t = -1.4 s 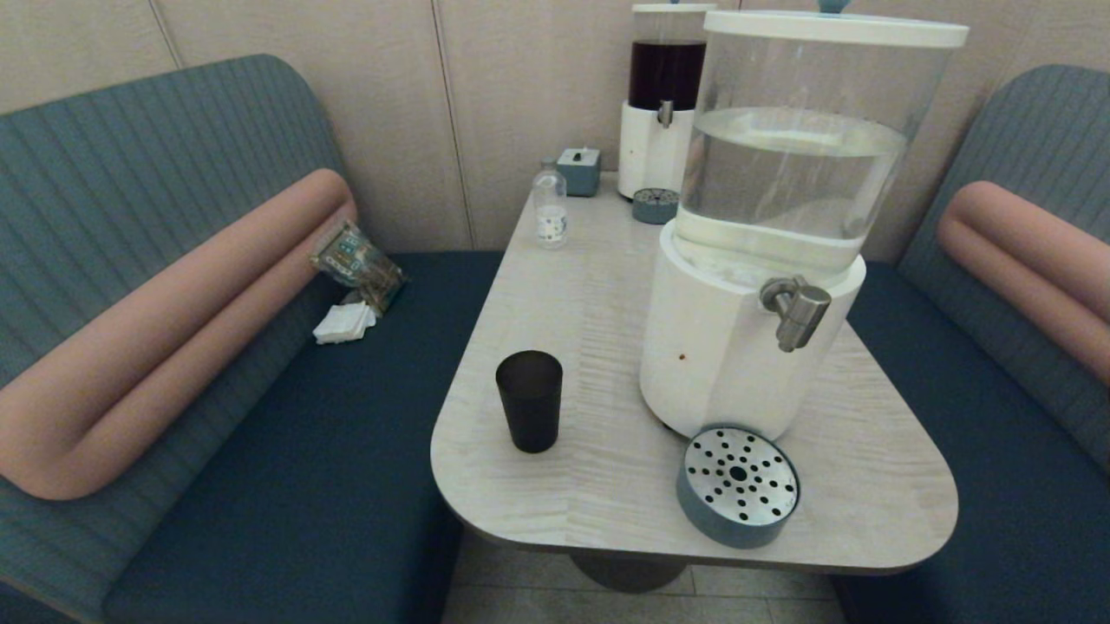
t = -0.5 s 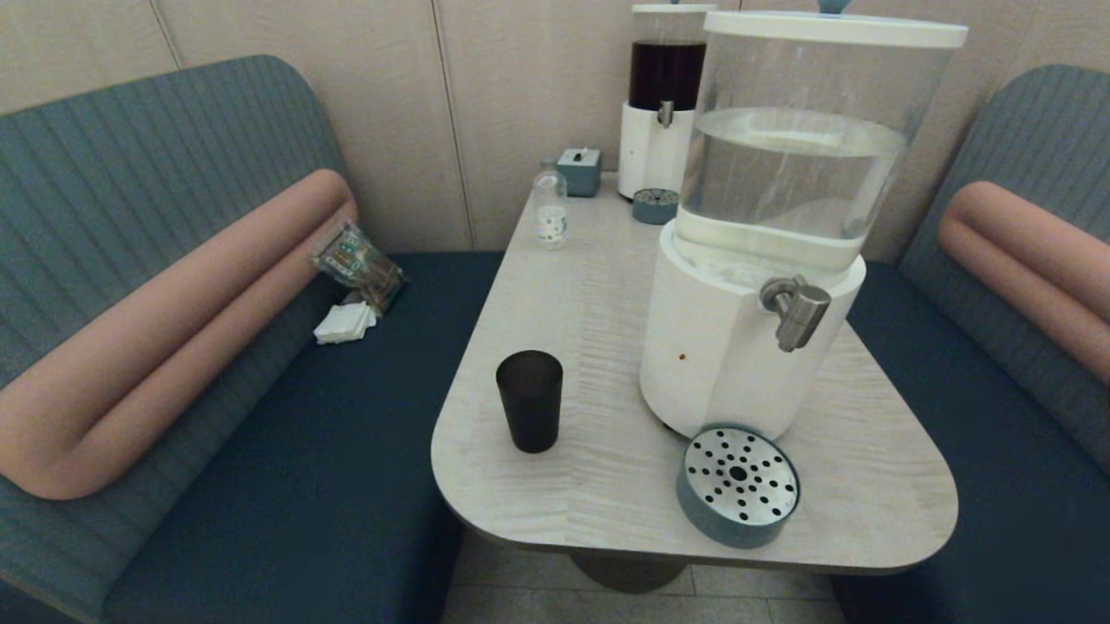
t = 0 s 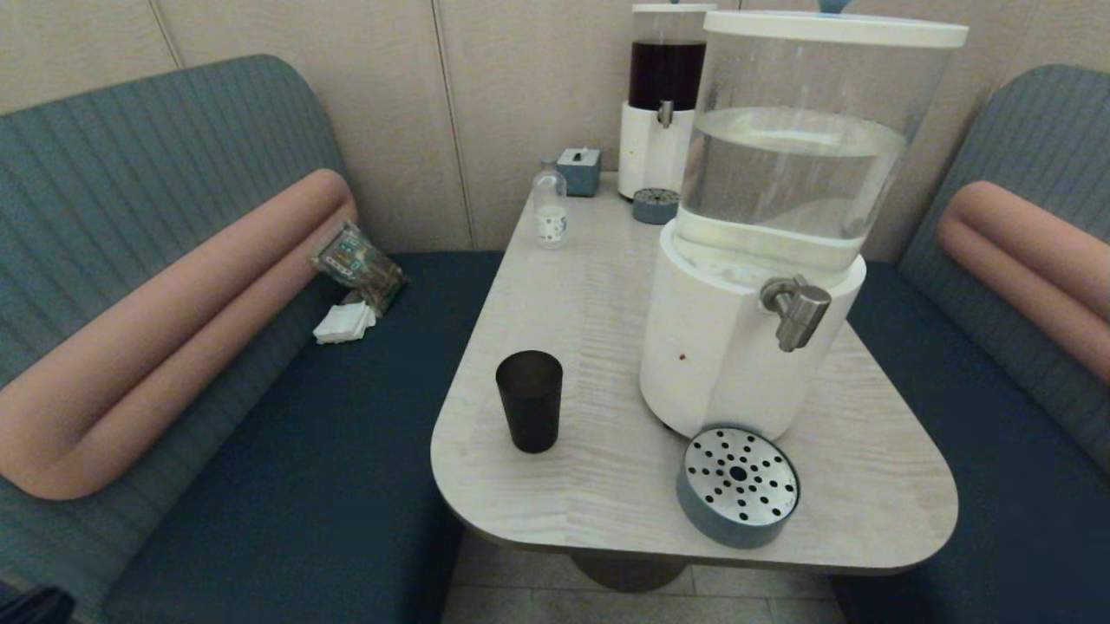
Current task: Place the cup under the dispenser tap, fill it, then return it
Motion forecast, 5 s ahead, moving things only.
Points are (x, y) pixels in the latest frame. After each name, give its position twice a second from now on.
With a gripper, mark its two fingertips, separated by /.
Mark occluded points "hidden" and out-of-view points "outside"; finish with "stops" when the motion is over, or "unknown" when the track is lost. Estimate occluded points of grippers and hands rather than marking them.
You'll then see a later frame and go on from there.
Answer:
black plastic cup: (531, 400) (531, 400) (531, 400) (531, 400) (531, 400) (531, 400) (531, 399) (532, 397) (537, 394) (548, 390) (558, 387)
robot's left gripper: (63, 587)/(64, 589) (173, 451)/(190, 466) (263, 449)/(300, 530) (352, 412)/(389, 489) (406, 387)/(434, 453) (439, 366)/(466, 423) (481, 367)/(506, 423) (511, 370)/(536, 426) (524, 359)/(555, 410) (535, 366)/(555, 395) (564, 365)/(586, 400)

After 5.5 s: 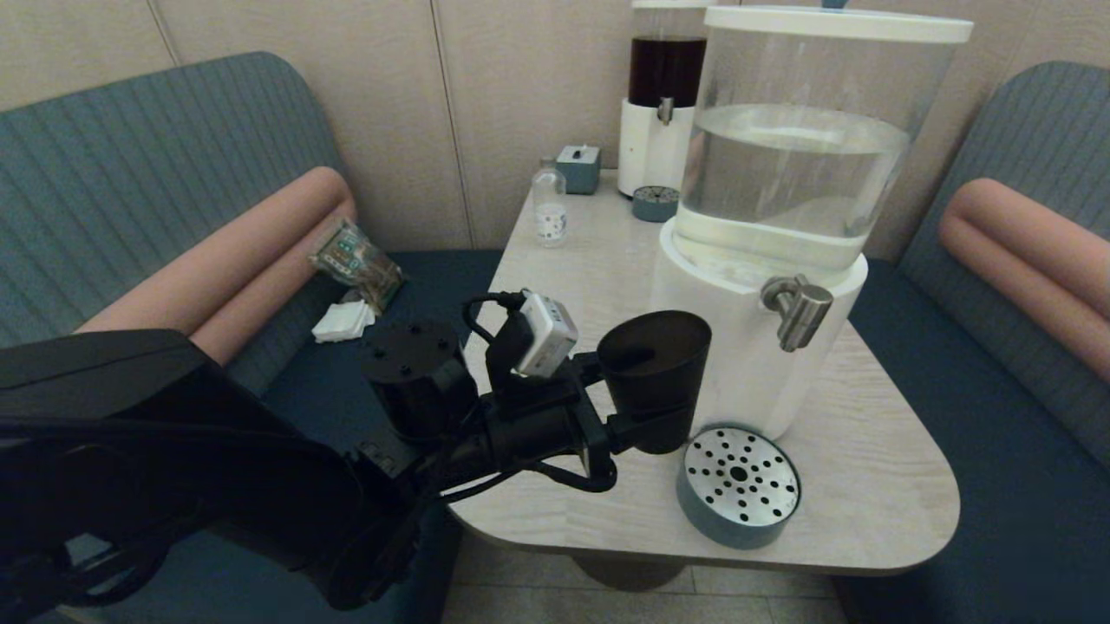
black plastic cup: (656, 381) (709, 389) (721, 403) (730, 417) (737, 426) (752, 435) stops
robot's left gripper: (652, 352)/(685, 397) (704, 360)/(741, 405) (725, 368)/(761, 409) (725, 390)/(759, 429) (731, 403)/(763, 444) (744, 418)/(777, 460) (736, 422)/(778, 475) (730, 411)/(785, 479) (726, 410)/(789, 486) (706, 426)/(771, 511) (678, 440)/(747, 533)

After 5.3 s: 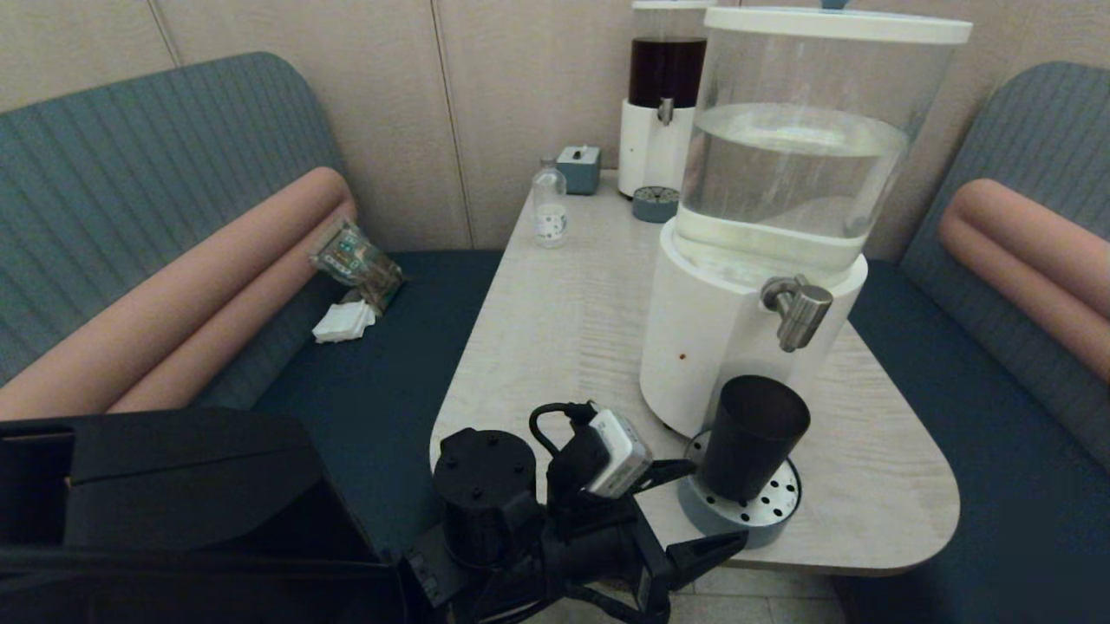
robot's left gripper: (697, 467)/(745, 533) (740, 508)/(742, 510) (750, 503)/(752, 505) (757, 496)/(758, 498) (761, 487)/(762, 489) (765, 481)/(766, 483) (766, 479)/(767, 481) stops

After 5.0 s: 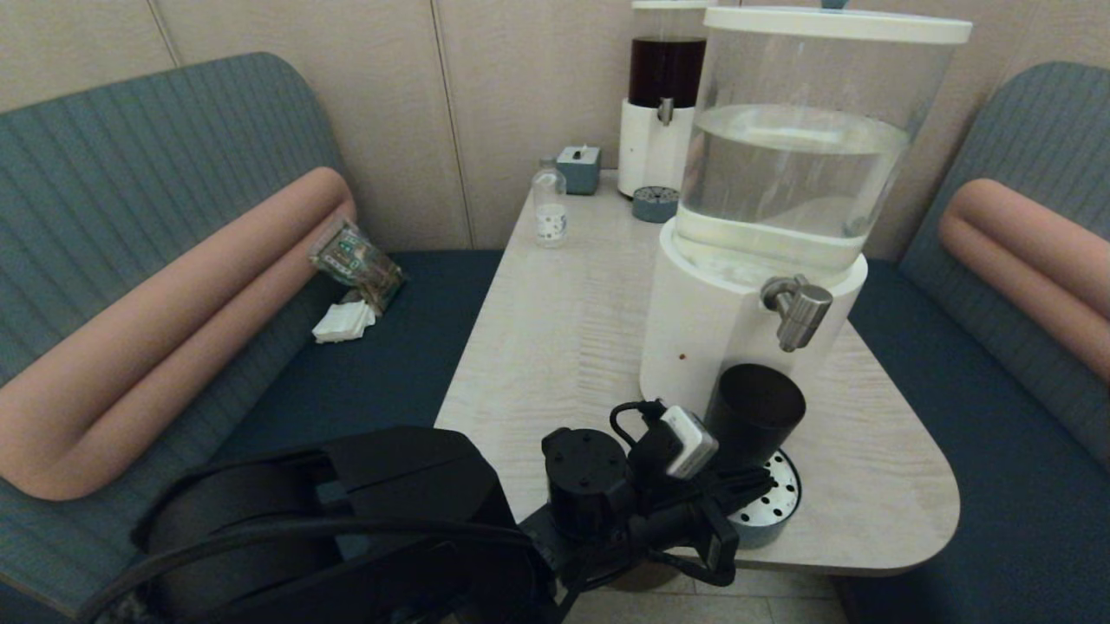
robot's left gripper: (768, 473)/(770, 475) (744, 450)/(746, 452) (359, 220)/(361, 220) outside outside outside outside outside outside outside outside

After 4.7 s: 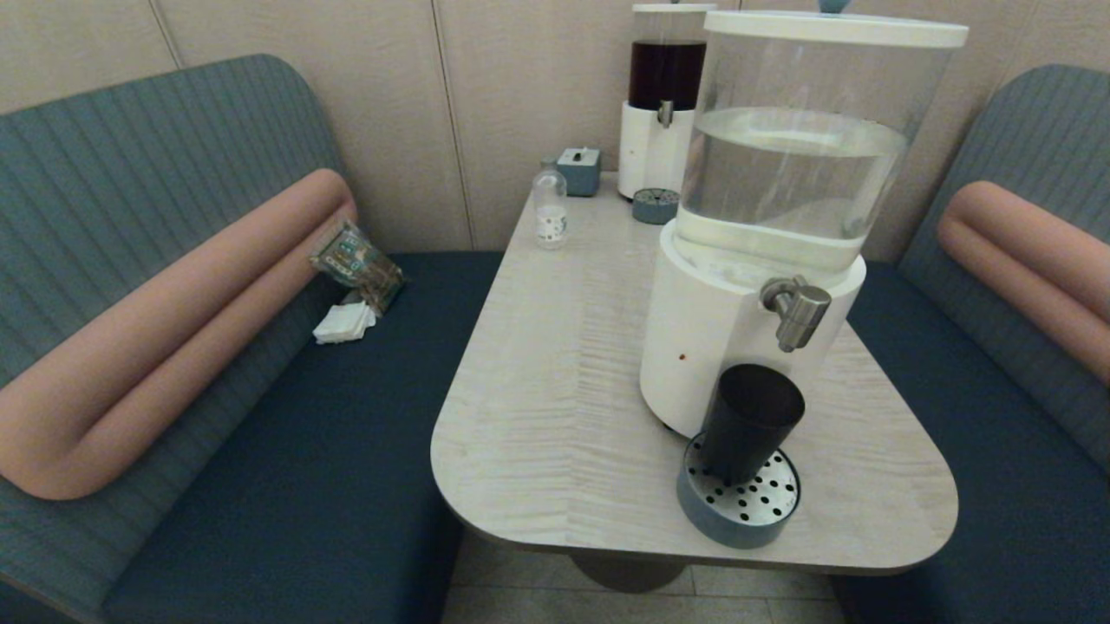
robot's right gripper: outside outside outside outside outside (949, 252)/(950, 252) (892, 277)/(893, 277) (874, 275)/(876, 276) (840, 277)/(842, 277) (829, 269)/(830, 269) (819, 274)/(820, 274)

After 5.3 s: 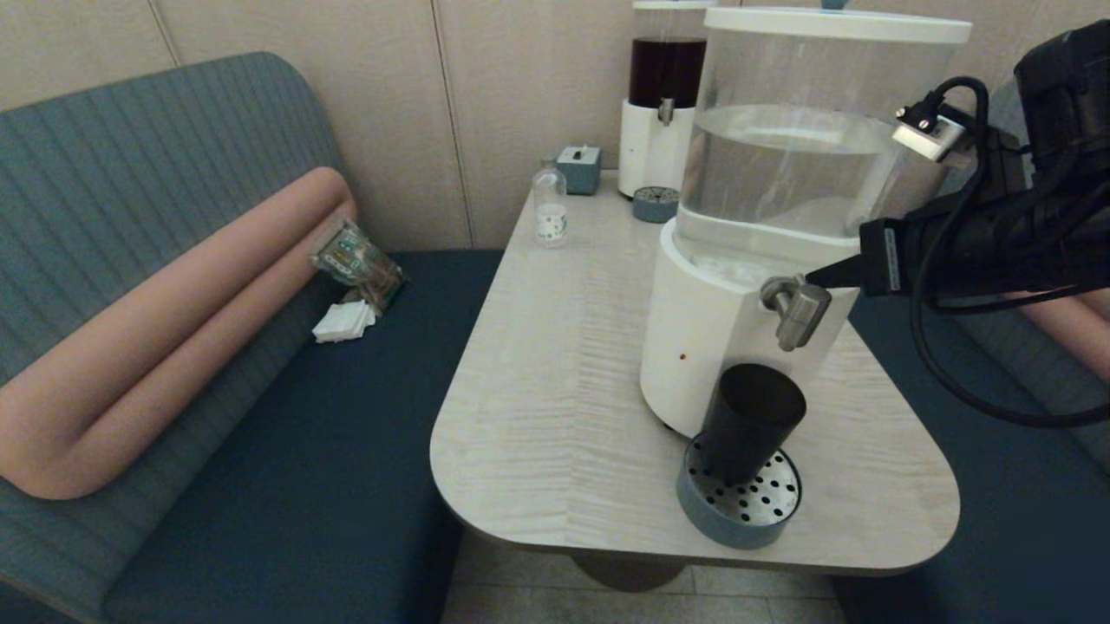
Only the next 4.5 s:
robot's right gripper: (810, 272)/(812, 272) (794, 274)/(796, 274) (783, 272)/(785, 272) (776, 273)/(777, 273) (769, 274)/(770, 274) (766, 274)/(768, 274) (805, 233)/(806, 233) (897, 232)/(898, 232) outside outside

